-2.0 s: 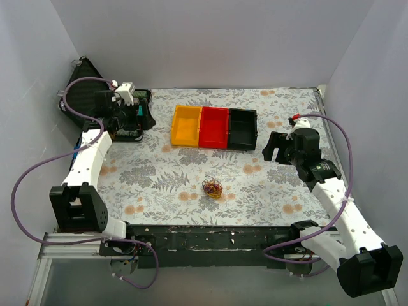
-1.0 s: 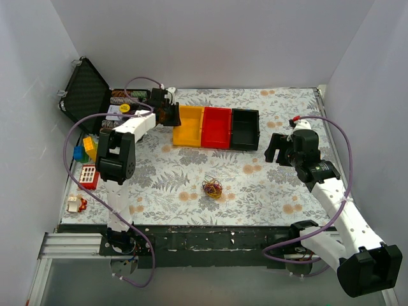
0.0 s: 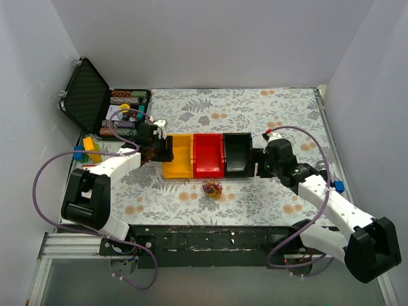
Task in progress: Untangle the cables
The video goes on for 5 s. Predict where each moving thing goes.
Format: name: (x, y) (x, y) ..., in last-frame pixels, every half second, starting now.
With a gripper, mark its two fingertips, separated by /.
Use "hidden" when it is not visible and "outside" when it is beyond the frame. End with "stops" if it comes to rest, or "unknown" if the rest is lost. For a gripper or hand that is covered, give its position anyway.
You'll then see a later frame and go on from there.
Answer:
yellow, red and purple cable bundle: (212, 188) (212, 188) (209, 195) (214, 204) (216, 207) (216, 207) (215, 205) (213, 206) (211, 205) stops
thin black cable: (212, 185) (212, 185) (208, 193) (213, 203) (215, 205) (215, 205) (213, 204) (209, 205) (208, 205) stops
robot's left gripper: (161, 156)/(173, 157) (163, 143)/(182, 150) (172, 154)/(186, 165) (192, 171)/(201, 188) (207, 188)/(213, 204) (211, 195)/(215, 202) (212, 196)/(213, 197) (205, 200)/(206, 201) (202, 200)/(202, 201) (201, 201)/(202, 202) (198, 201)/(199, 203)
robot's right gripper: (244, 169)/(260, 169) (219, 186)/(232, 182) (213, 197)/(213, 197) (221, 212)/(222, 212) (223, 212)/(229, 209) (228, 213)/(232, 212) (225, 214)/(231, 212) (218, 215)/(226, 212) (216, 210)/(224, 208) (214, 208)/(218, 207) (220, 205)/(220, 205)

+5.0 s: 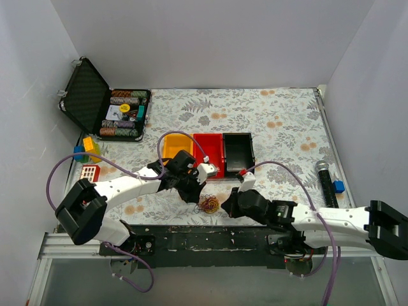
yellow, red and purple cable bundle: (209, 204) (207, 205) (208, 206) (213, 207) (226, 203) (230, 200) (237, 202) (233, 204) (225, 203) stops
thin black cable: (205, 205) (203, 205) (204, 205) (206, 204) (199, 194) (180, 187) (173, 186) (172, 194) stops
robot's left gripper: (198, 201)/(198, 202) (197, 201)/(198, 202) (197, 201)/(198, 202) (192, 198)/(193, 200) (157, 174)/(158, 175) (123, 168)/(124, 169) (107, 165)/(108, 166) (105, 155)/(121, 167) (178, 166)/(184, 187) (199, 187)/(203, 208) (209, 198)/(211, 212)
robot's right gripper: (222, 205)/(222, 205) (214, 209)/(227, 207) (210, 207)/(211, 206) (222, 207)/(222, 207) (243, 210)/(243, 210) (258, 208)/(258, 208) (262, 204)/(262, 204) (252, 208)/(256, 208) (235, 204)/(242, 204) (238, 208)/(244, 208) (240, 210)/(243, 210)

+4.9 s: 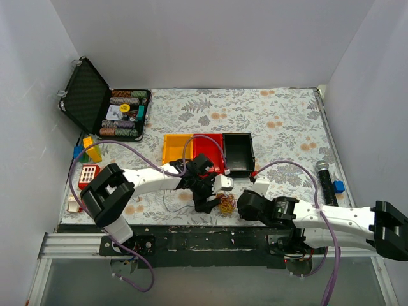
yellow, red and purple cable bundle: (226, 203) (224, 205) (218, 204) (217, 205) (217, 203) (216, 202) (215, 203) (211, 200) (210, 195) (227, 211) (221, 212)
thin black cable: (172, 194) (172, 194) (172, 194) (171, 195) (171, 195) (171, 196) (170, 195) (162, 190) (154, 176) (140, 166) (147, 140)
robot's left gripper: (208, 197)/(210, 213) (210, 205)/(210, 207) (211, 200)/(211, 201) (207, 204)/(208, 206) (208, 205)/(208, 206) (208, 210)/(209, 211) (204, 203)/(205, 204) (188, 184)/(189, 186) (162, 153)/(163, 154) (131, 141)/(132, 142) (131, 100)/(132, 101)
robot's right gripper: (239, 210)/(242, 210) (240, 210)/(242, 210) (234, 204)/(243, 205) (221, 205)/(230, 203) (216, 209)/(225, 206) (214, 205)/(220, 203) (218, 207)/(218, 207) (232, 208)/(232, 208) (238, 209)/(238, 209) (257, 215)/(257, 215) (237, 205)/(243, 204)

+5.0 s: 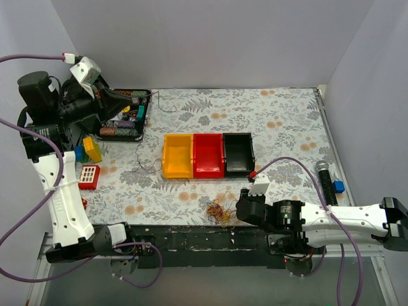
thin black cable: (148, 138) (152, 124) (175, 125) (189, 125) (183, 115) (177, 128) (176, 136) (177, 143) (178, 151) (178, 155) (178, 157)
robot's left gripper: (132, 99)/(133, 100) (129, 72)/(130, 74) (172, 85)/(173, 86) (184, 77)/(185, 79) (178, 66)/(179, 68) (175, 89)/(176, 90) (173, 84)/(174, 85) (172, 121)/(173, 122) (167, 141)/(169, 142) (175, 157)/(176, 158) (170, 140)/(184, 148)

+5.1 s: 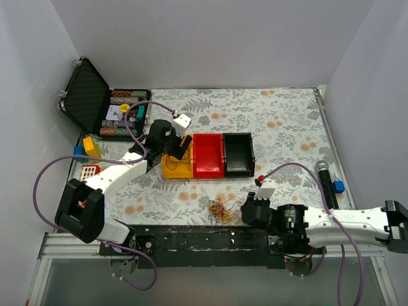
robot's left gripper: (170, 139)/(184, 148) (169, 140)/(181, 148) (194, 157)/(204, 176) (208, 196)/(213, 214) (216, 198)/(220, 211) (213, 206)/(214, 207) (201, 200)/(205, 212) (202, 187)/(205, 199) (211, 197)/(211, 206) (212, 208)/(212, 209) (199, 195)/(199, 196)
robot's right gripper: (242, 207)/(244, 207) (242, 207)/(244, 207) (238, 208)/(240, 208) (237, 210)/(239, 210) (238, 214)/(239, 214) (240, 215)/(240, 215) (241, 215)/(241, 215) (241, 212)/(241, 212) stops

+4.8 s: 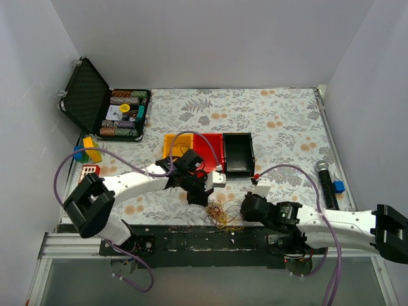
yellow, red and purple cable bundle: (221, 214) (211, 198) (162, 172) (174, 186) (178, 198) (180, 207) (178, 210) (175, 210) (187, 207) (204, 204) (223, 202)
robot's left gripper: (206, 204)/(206, 206) (184, 186)/(185, 187) (148, 149)/(150, 150) (158, 158)/(159, 160) (169, 179)/(169, 181) (171, 194)/(171, 196) (171, 192)/(171, 194) (171, 192)/(171, 194) (170, 178)/(170, 180) (166, 157)/(166, 159) (139, 124)/(141, 125)
robot's right gripper: (242, 209)/(242, 209) (243, 209)/(243, 209) (258, 211)/(258, 211) (244, 194)/(244, 194) (230, 191)/(241, 189) (201, 203)/(211, 193) (178, 203)/(187, 193) (176, 204)/(178, 202) (195, 210)/(195, 210) (225, 211)/(225, 211) (250, 217)/(250, 217)

